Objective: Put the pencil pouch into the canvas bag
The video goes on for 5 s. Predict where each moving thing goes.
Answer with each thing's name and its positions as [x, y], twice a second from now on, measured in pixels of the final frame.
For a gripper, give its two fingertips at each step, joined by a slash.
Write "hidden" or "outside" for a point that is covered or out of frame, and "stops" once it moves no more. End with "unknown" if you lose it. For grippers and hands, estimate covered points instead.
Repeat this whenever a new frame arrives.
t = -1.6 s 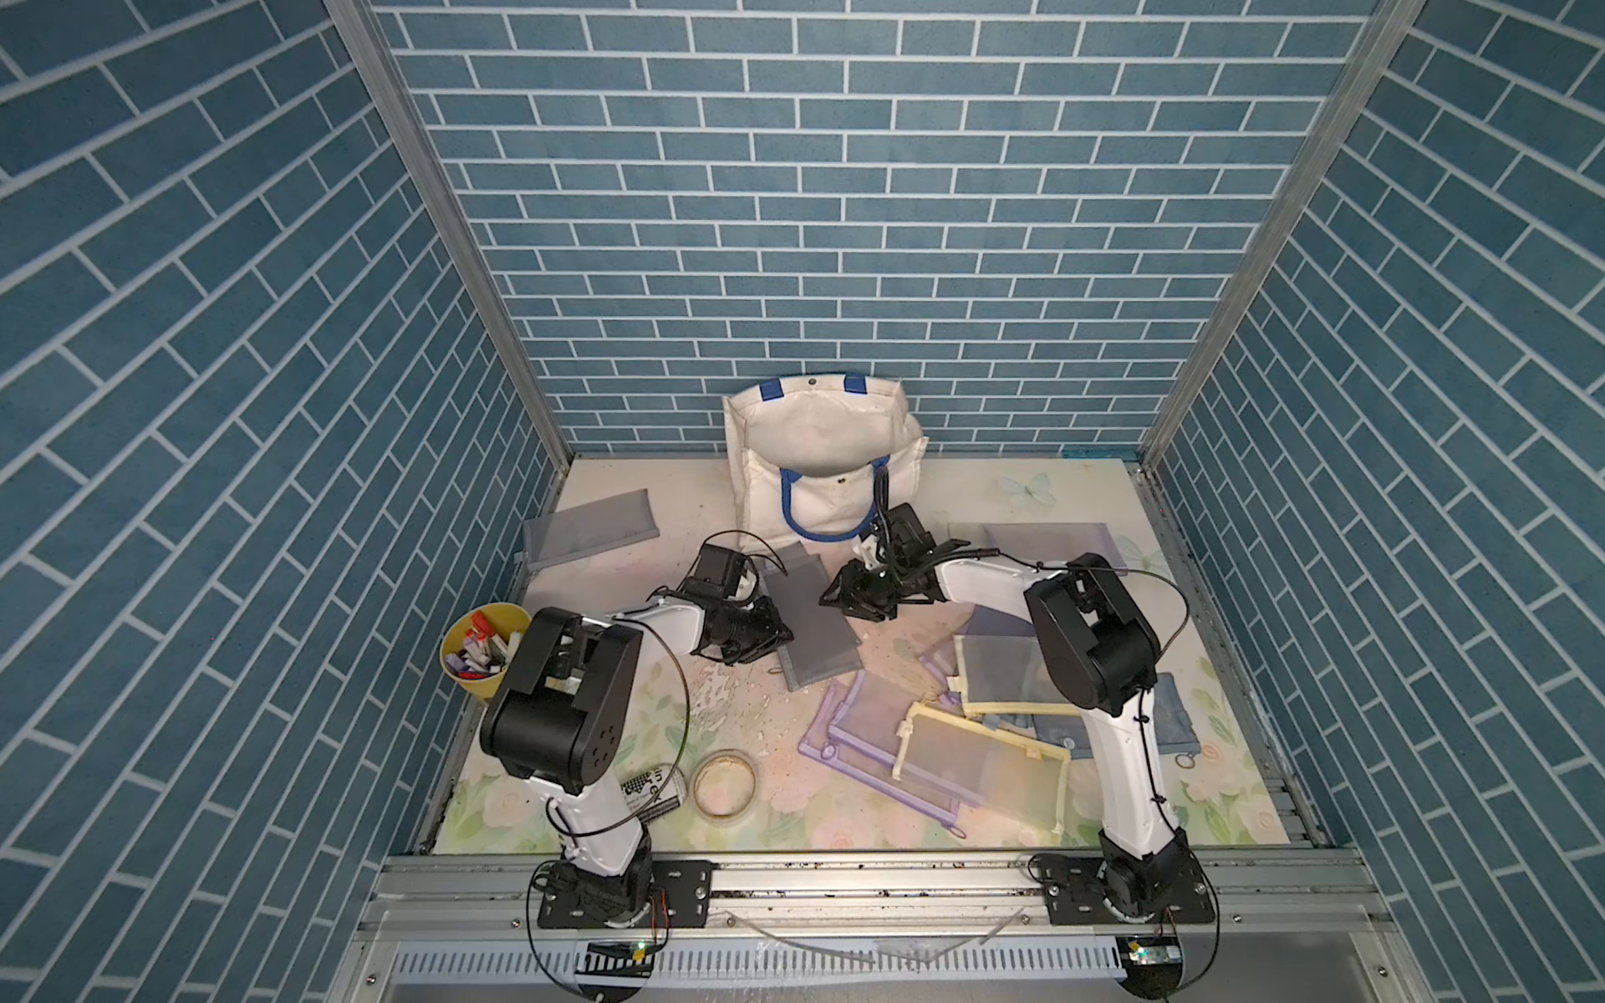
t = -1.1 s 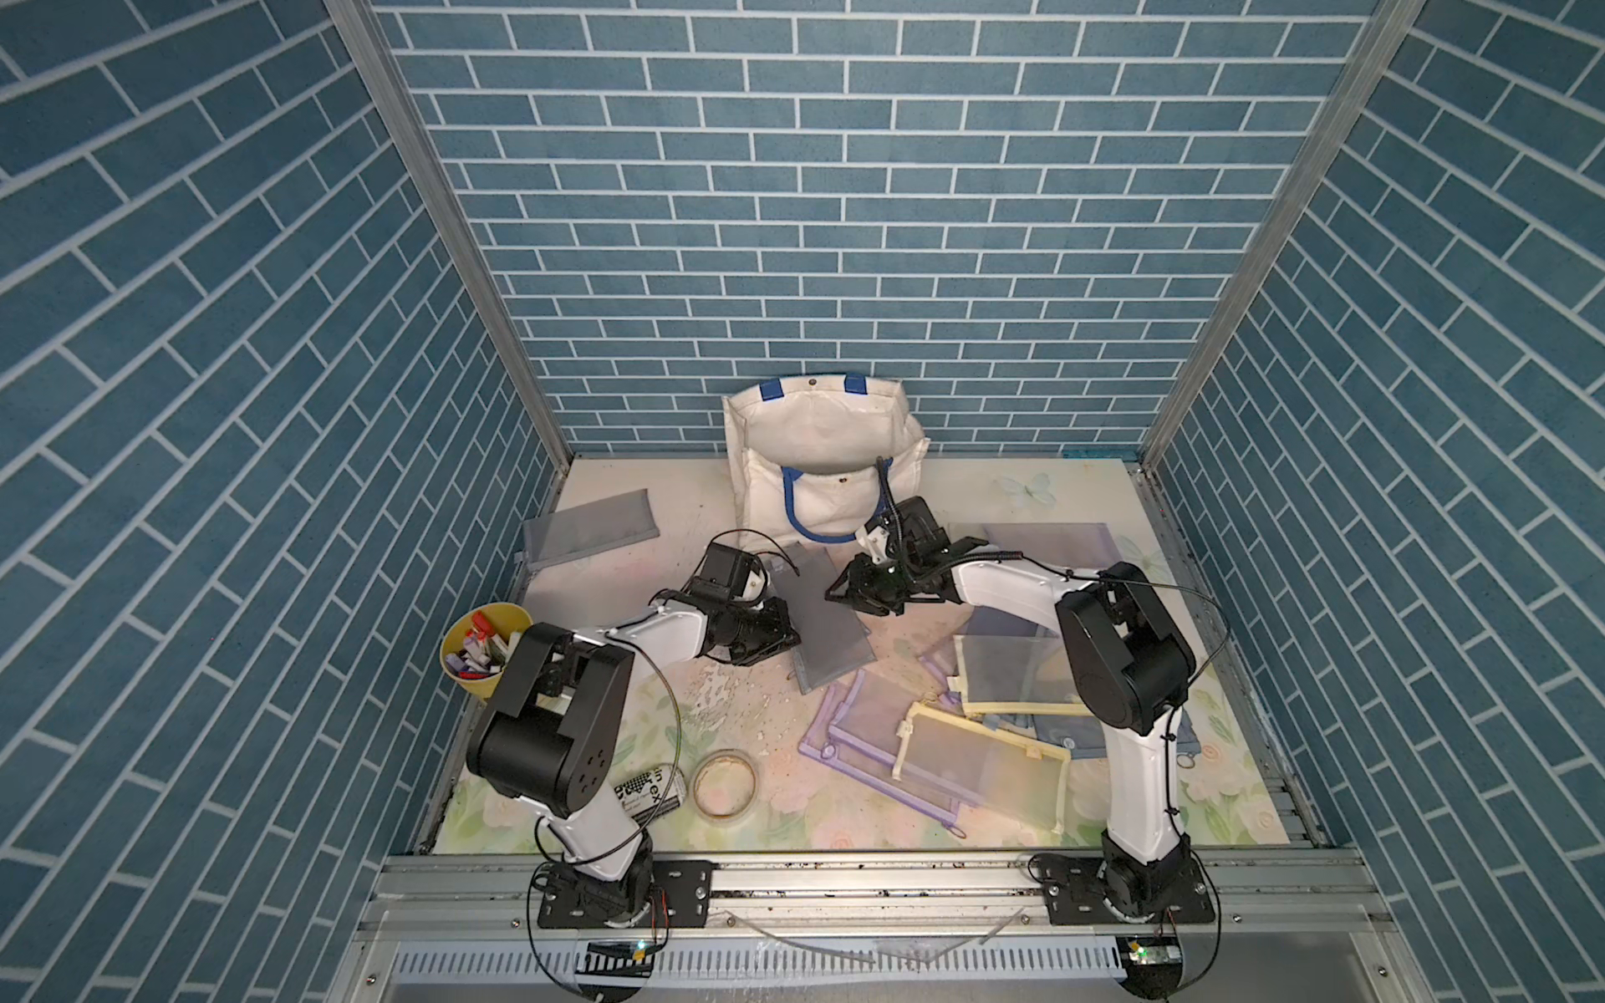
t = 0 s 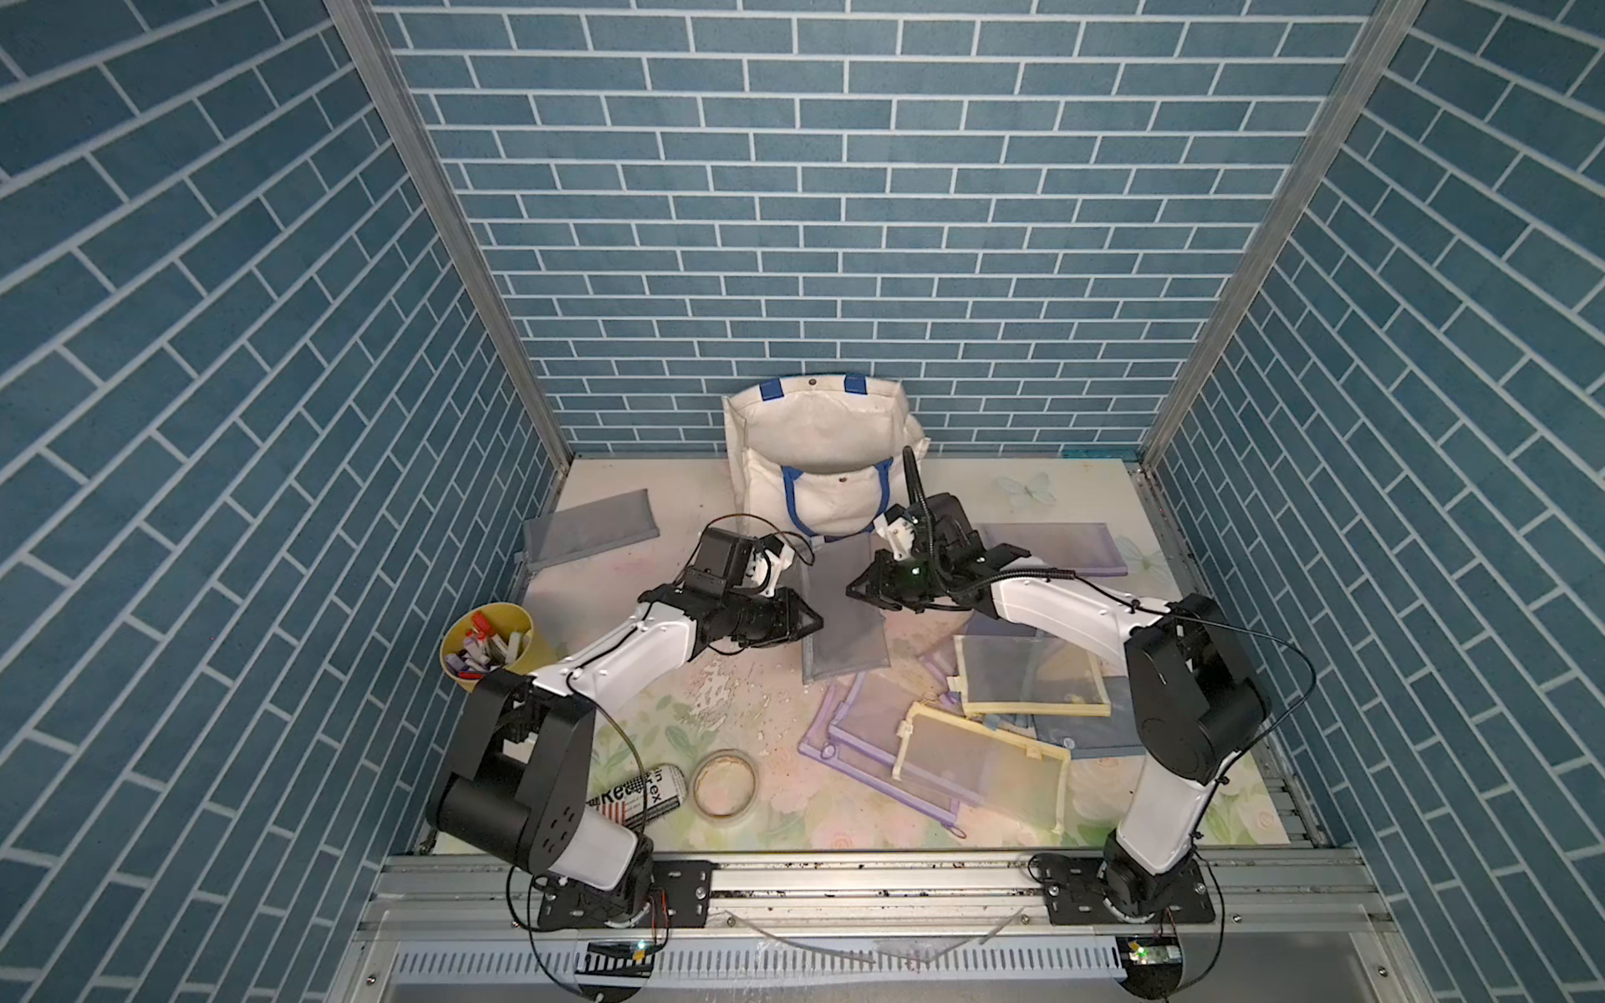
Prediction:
grey mesh pencil pouch: [845, 607] [845, 604] [846, 599] [848, 589] [840, 573] [822, 491] [830, 403] [844, 422] [838, 446] hidden hidden
robot's left gripper: [813, 627]/[823, 624] [790, 618]/[832, 609] [802, 587]/[831, 576] [812, 580]/[830, 568] [827, 564]/[827, 563] [817, 459]/[819, 459] [845, 357]/[847, 358] [848, 405]/[851, 411] [825, 399]/[855, 437] [670, 411]/[729, 400] [610, 480]/[658, 453]
robot's right gripper: [845, 592]/[847, 592] [849, 583]/[850, 583] [843, 575]/[843, 576] [847, 562]/[848, 563] [855, 580]/[864, 585] [898, 559]/[928, 571] [915, 564]/[970, 577] [927, 575]/[981, 589] [923, 572]/[975, 585] [912, 546]/[961, 557] [902, 561]/[951, 569]

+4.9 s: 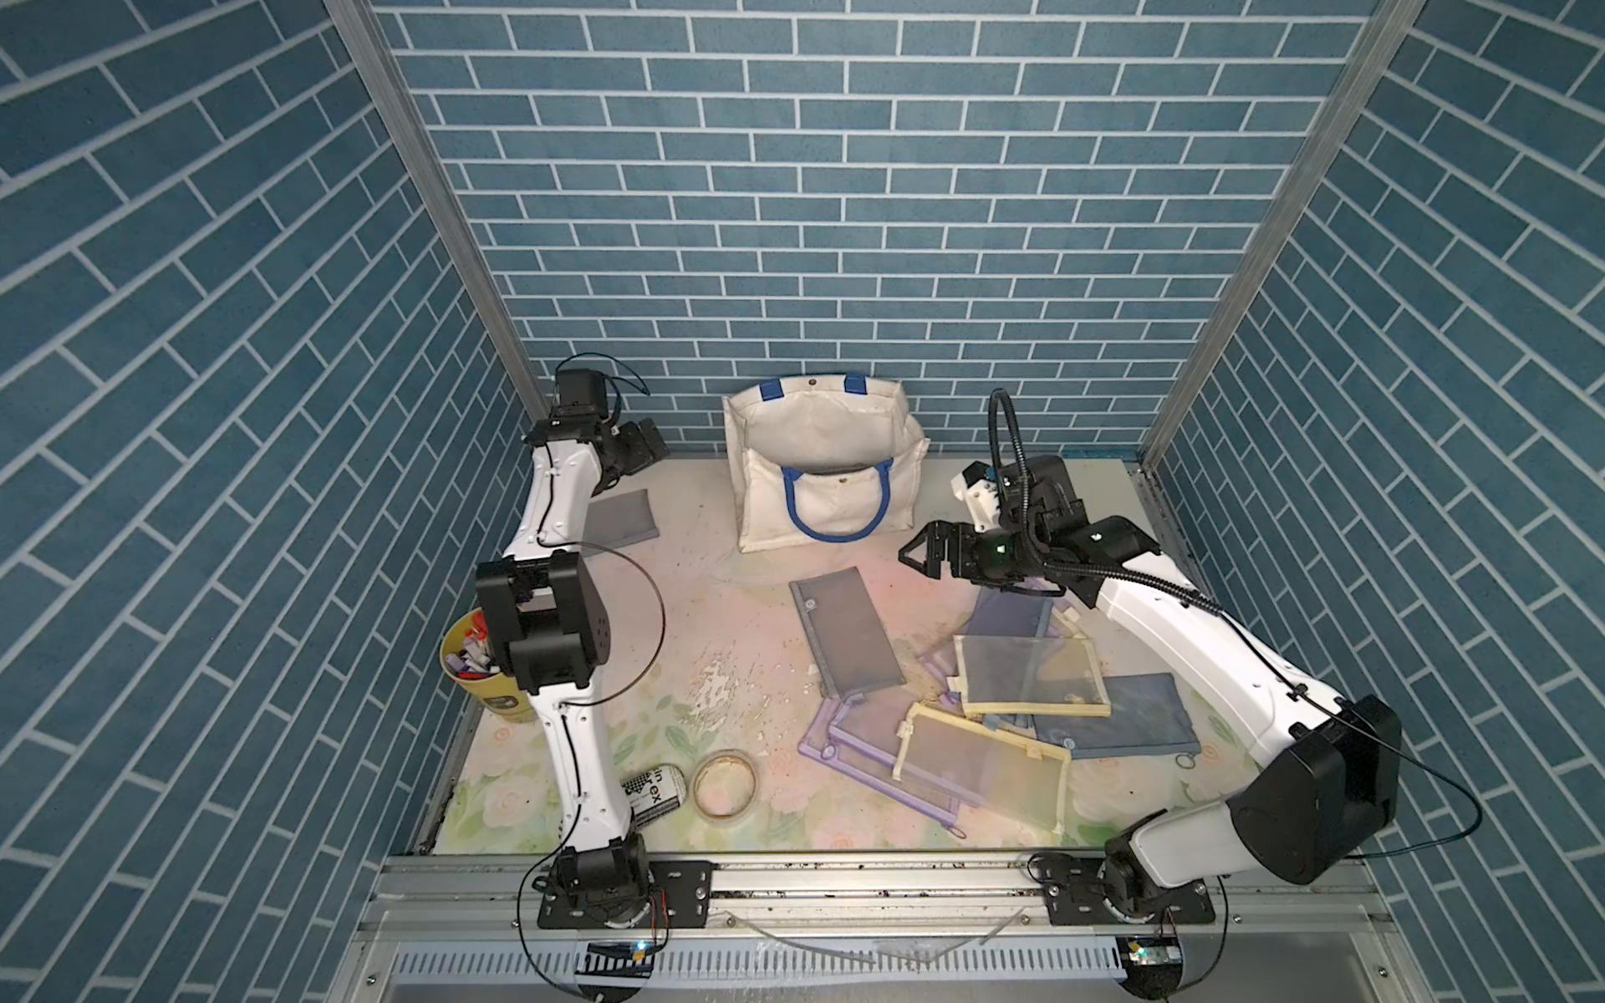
grey mesh pencil pouch: [589, 529] [595, 531] [600, 533] [639, 559] [712, 609] [744, 631] [756, 639] [757, 638] [762, 638] [772, 614] [790, 552]
robot's left gripper: [610, 475]/[660, 448] [628, 511]/[669, 482] [640, 528]/[678, 499] [685, 577]/[724, 549] [740, 640]/[783, 613] [770, 674]/[819, 652] [685, 676]/[723, 644] [697, 670]/[728, 638] [722, 638]/[745, 612] [728, 638]/[747, 614] [743, 560]/[762, 538]
robot's right gripper: [902, 554]/[951, 563] [901, 575]/[949, 581] [901, 571]/[948, 578] [899, 559]/[945, 565] [898, 554]/[944, 561] [872, 563]/[919, 577] [782, 564]/[816, 570] [776, 606]/[806, 609] [767, 626]/[785, 629] [778, 622]/[779, 622] [792, 541]/[792, 541]

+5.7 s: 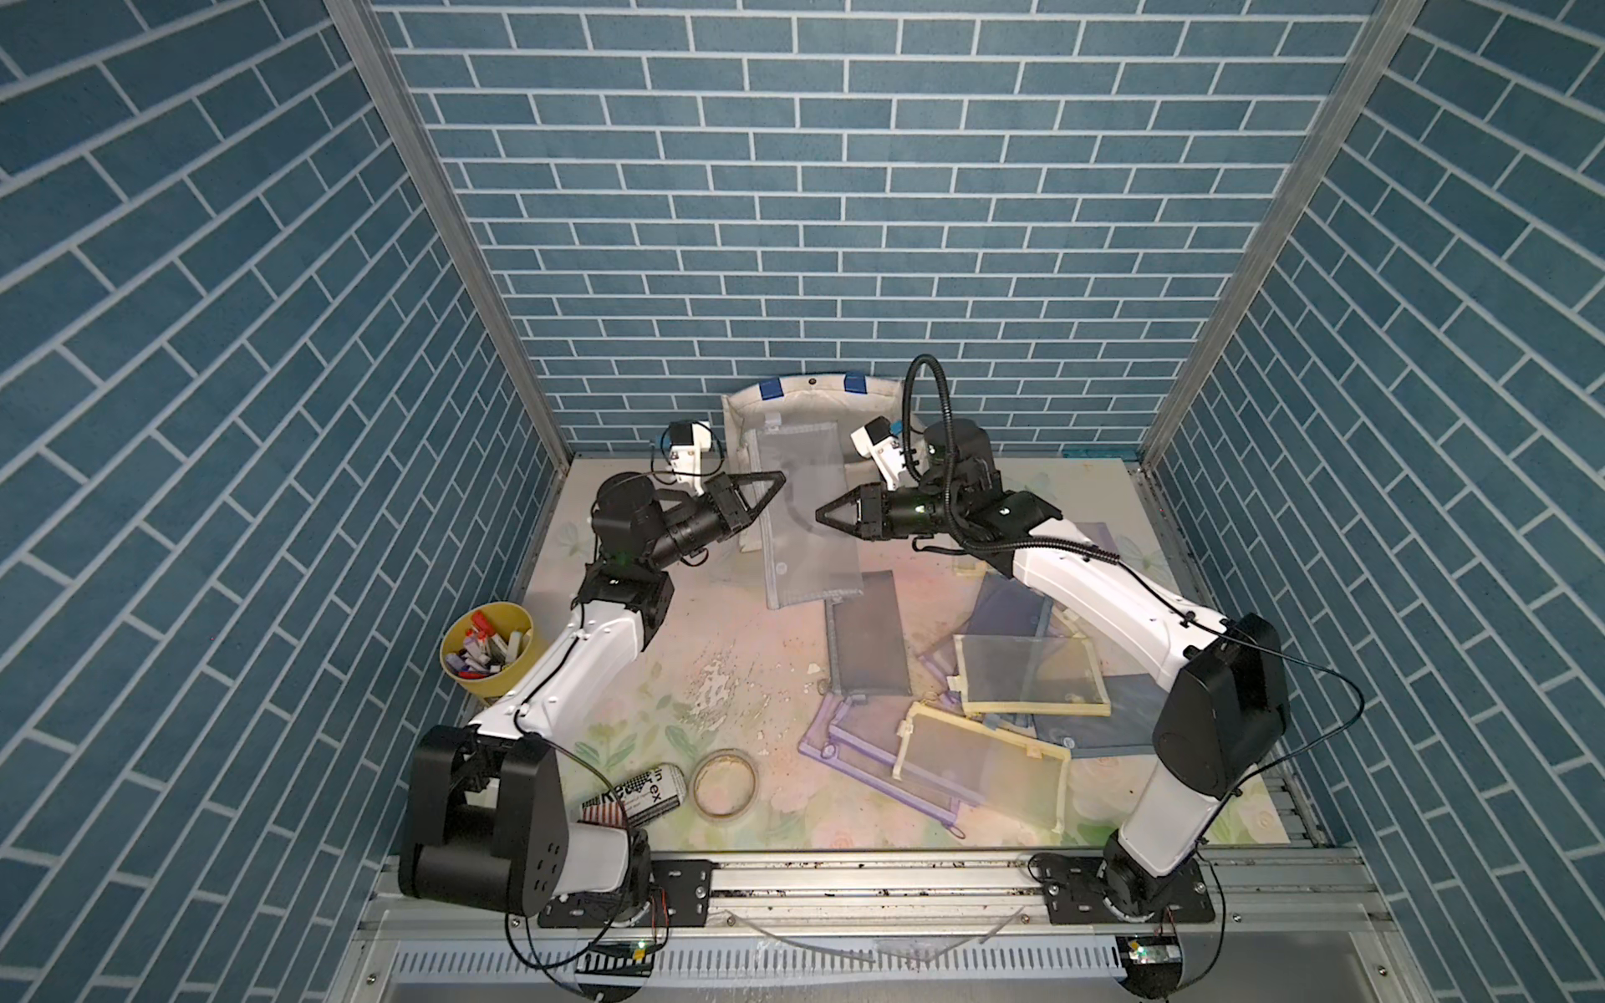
grey mesh pencil pouch: [807, 514] [807, 379] [818, 397] [829, 415] hidden hidden hidden hidden hidden hidden hidden
grey mesh pencil pouch: [865, 637] [865, 637] [865, 637] [865, 637] [865, 637] [865, 637] [865, 637] [865, 637] [857, 631] [843, 592] [849, 430]
robot's left gripper: [781, 477]/[782, 476] [807, 345]/[808, 346] [832, 354]/[833, 355] [829, 396]/[834, 404] [812, 374]/[862, 411] [751, 510]/[817, 519] [780, 628]/[827, 608] [817, 630]/[844, 607] [834, 621]/[841, 614] [830, 562]/[831, 562] [837, 404]/[839, 405]
robot's right gripper: [818, 515]/[823, 515] [881, 512]/[923, 521] [926, 536]/[970, 547] [930, 541]/[974, 553] [926, 529]/[968, 542] [904, 558]/[943, 576] [889, 587]/[922, 605] [874, 602]/[902, 617] [865, 610]/[889, 624] [876, 594]/[903, 609] [912, 530]/[942, 545]

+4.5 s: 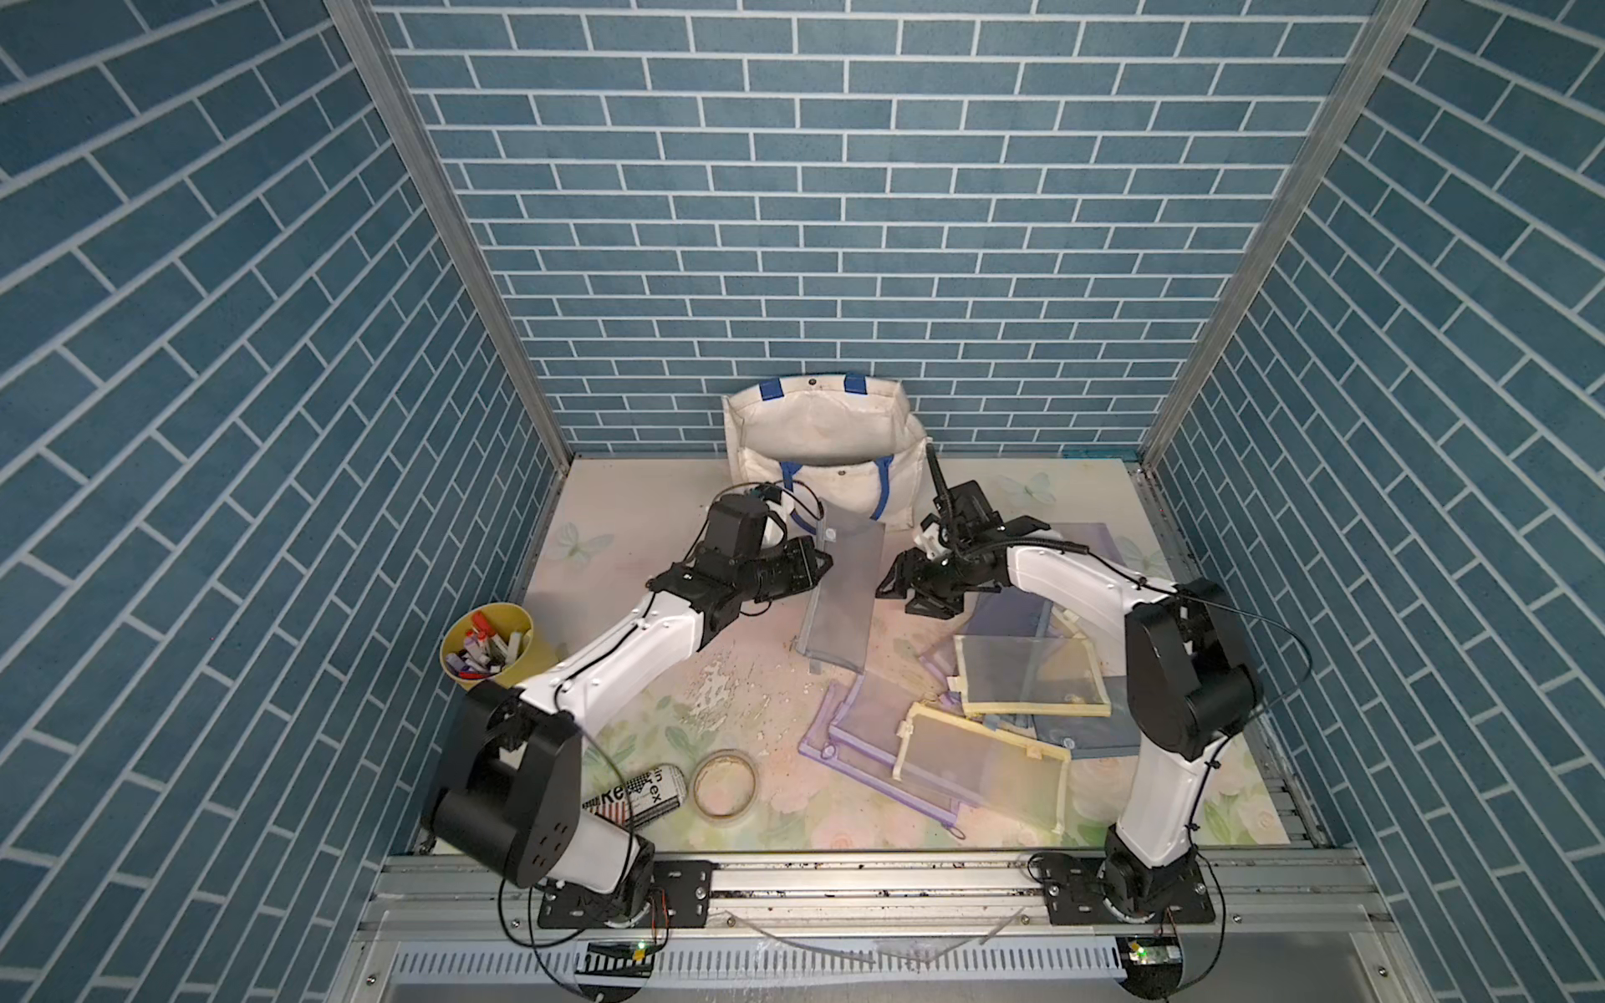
grey mesh pencil pouch: [843, 592] [849, 430] [850, 357] [843, 415] hidden hidden hidden hidden hidden hidden hidden
yellow mesh pencil pouch: [983, 770] [983, 770] [983, 770] [983, 770] [983, 770] [983, 770] [983, 770] [985, 770] [988, 770] [950, 748] [938, 740]
purple mesh pencil pouch: [910, 742] [910, 742] [910, 742] [910, 742] [910, 742] [910, 742] [910, 742] [910, 742] [924, 744] [900, 703] [891, 688]
purple mesh pencil pouch: [890, 757] [890, 757] [890, 757] [890, 757] [890, 757] [890, 757] [890, 757] [890, 757] [900, 755] [873, 705] [859, 688]
robot's left gripper: [830, 562]/[831, 562] [837, 404]/[839, 405] [849, 343]/[850, 344] [835, 412]/[837, 413] [822, 400]/[849, 426] [824, 474]/[874, 501] [831, 674]/[872, 702] [854, 741]/[897, 761] [889, 763]/[926, 774] [863, 688]/[894, 688] [838, 680]/[880, 688]
robot's right gripper: [876, 594]/[903, 609] [912, 530]/[942, 545] [941, 538]/[971, 555] [946, 547]/[974, 564] [951, 548]/[978, 565] [973, 594]/[1002, 613] [978, 659]/[1008, 682] [961, 673]/[991, 694] [950, 669]/[978, 688] [931, 627]/[957, 644] [943, 617]/[969, 633]

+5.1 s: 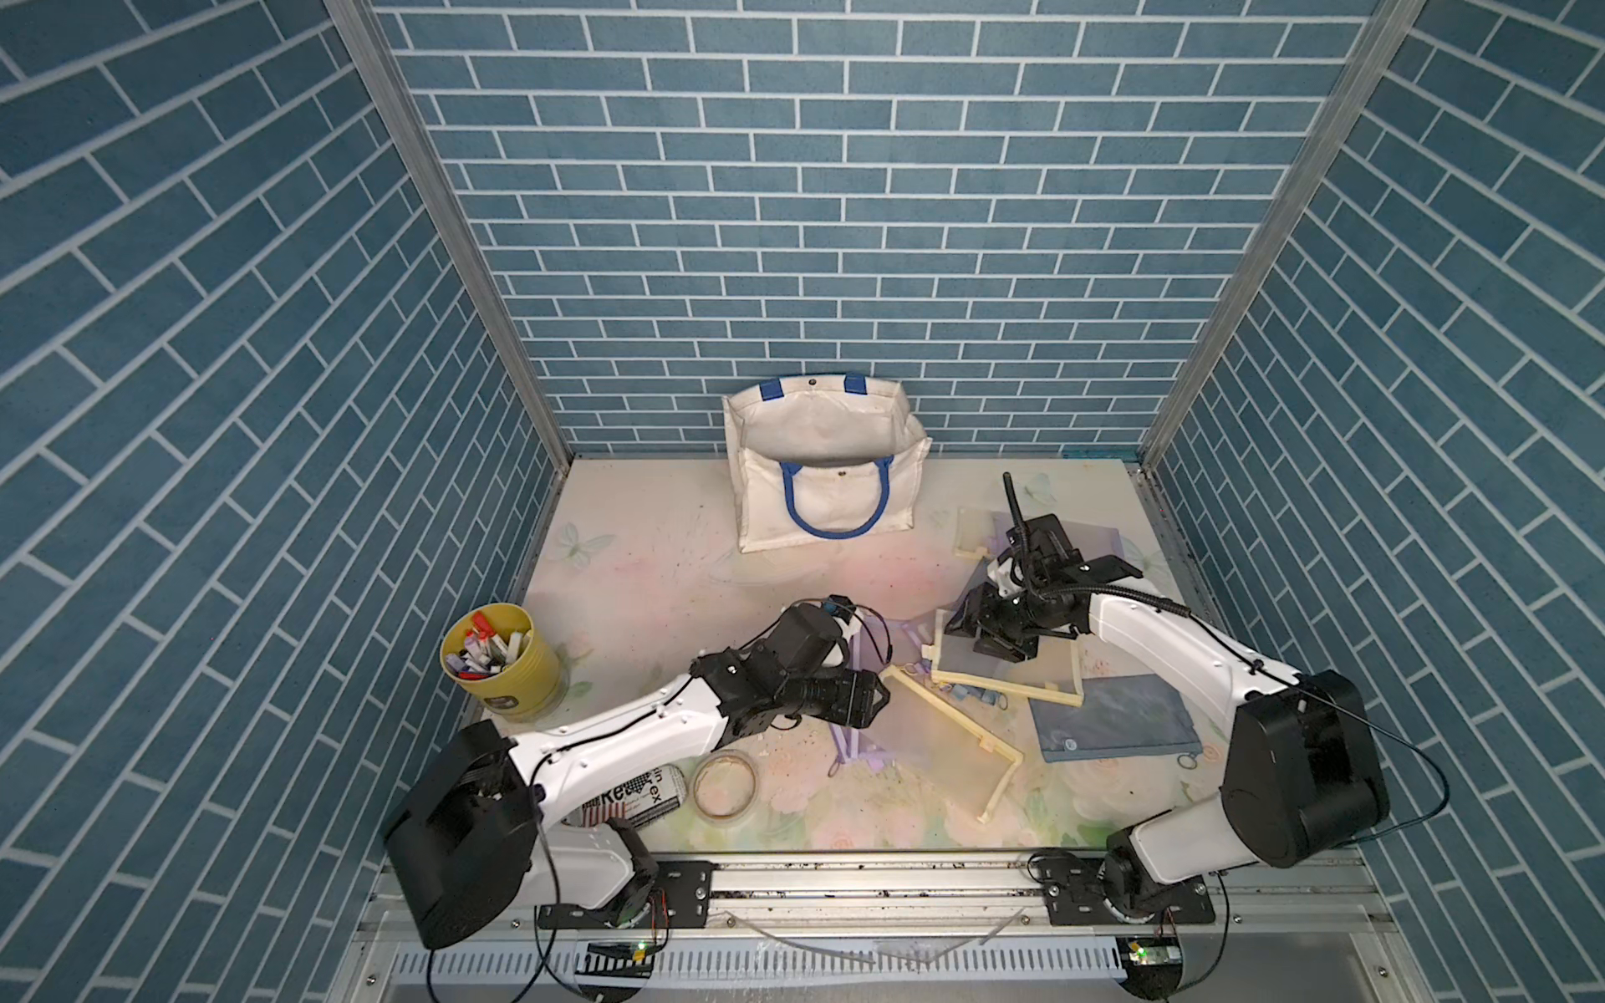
yellow mesh pencil pouch: [938, 740] [938, 740] [938, 740] [923, 736] [900, 713] [872, 616] [852, 518] [861, 413] [852, 415] hidden hidden
robot's left gripper: [845, 687]/[887, 698] [863, 746]/[909, 754] [882, 757]/[926, 753] [900, 753]/[929, 748] [895, 731]/[916, 727] [889, 688]/[890, 688] [858, 503]/[859, 504] [865, 379]/[866, 380] [822, 408]/[823, 408] [822, 405]/[833, 425] [789, 392]/[827, 424]
robot's right gripper: [945, 630]/[972, 647] [939, 680]/[967, 694] [941, 704]/[969, 717] [934, 715]/[960, 729] [919, 709]/[941, 722] [908, 681]/[933, 696] [920, 594]/[957, 614] [940, 577]/[981, 597] [959, 587]/[1002, 607] [975, 587]/[1018, 607] [965, 575]/[1002, 598]

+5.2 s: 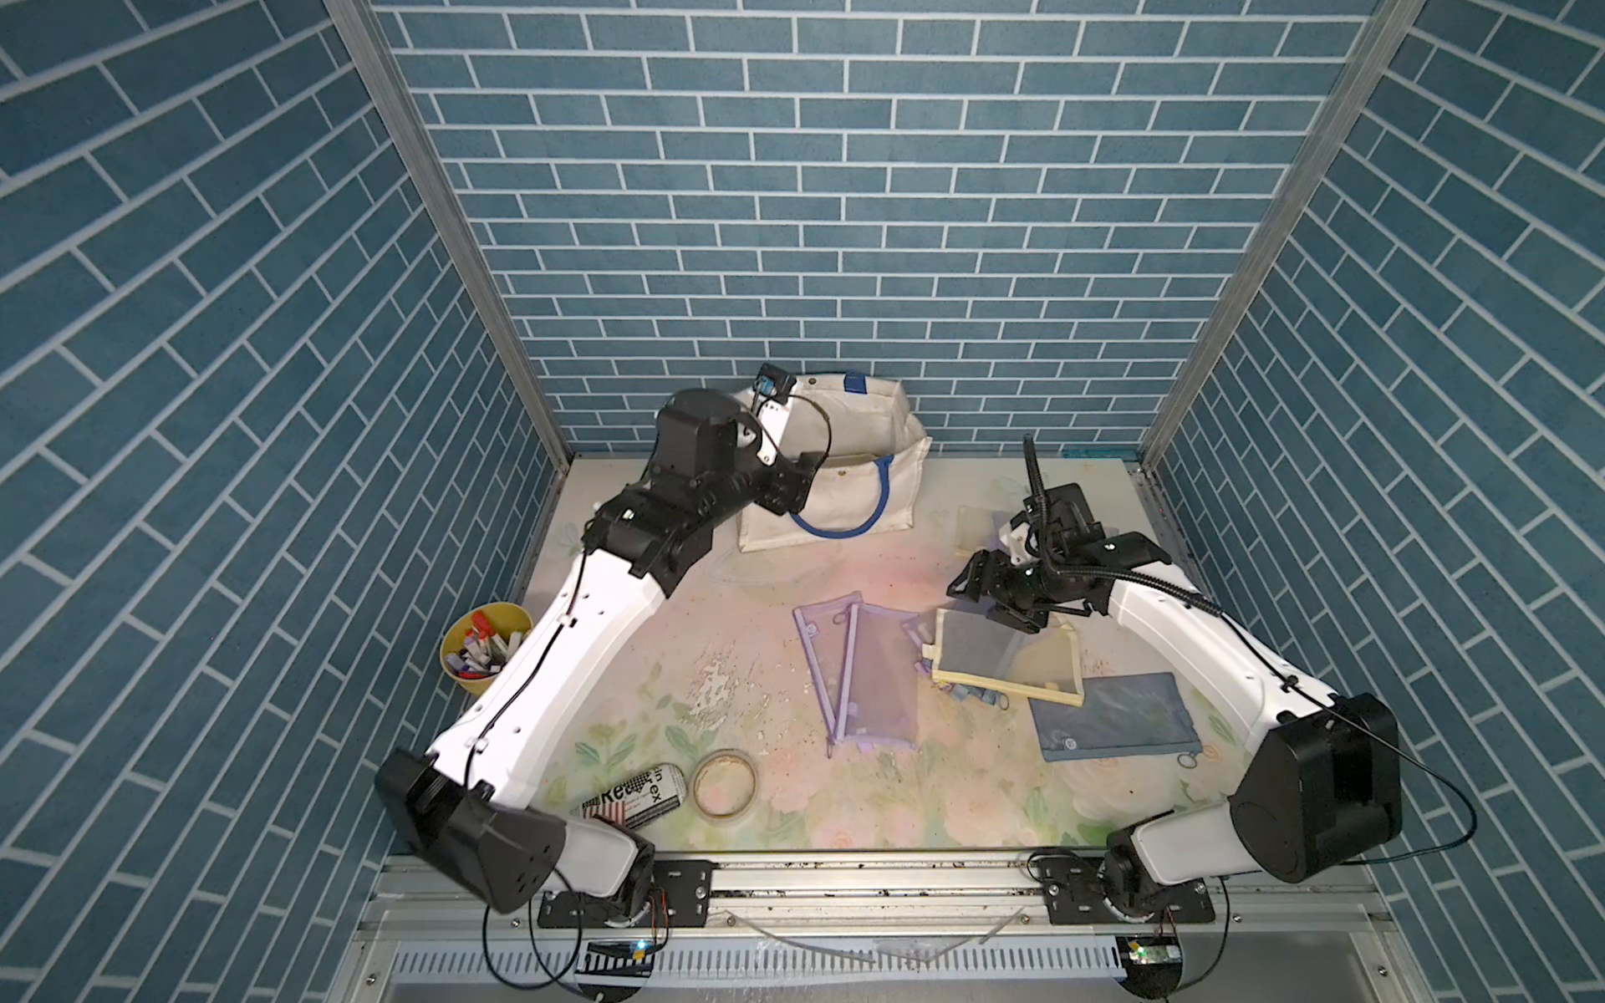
purple mesh pencil pouch: [880, 675] [880, 675] [880, 675] [880, 675] [883, 672] [858, 622] [830, 464] [838, 420] [835, 396] [829, 427] [848, 409]
robot's left gripper: [772, 433]/[822, 459] [807, 632]/[844, 627] [826, 656]/[858, 648] [844, 672]/[874, 665] [864, 670]/[870, 668] [850, 607]/[852, 608] [821, 460]/[823, 461] [855, 342]/[856, 344] [830, 393]/[831, 395] [815, 399]/[833, 426] [802, 370]/[836, 410]
robot's right gripper: [948, 592]/[985, 614] [897, 628]/[931, 646] [889, 638]/[920, 655] [889, 644]/[920, 661] [888, 646]/[915, 662] [900, 642]/[931, 659] [900, 592]/[938, 610] [920, 594]/[966, 613] [942, 585]/[986, 607] stops

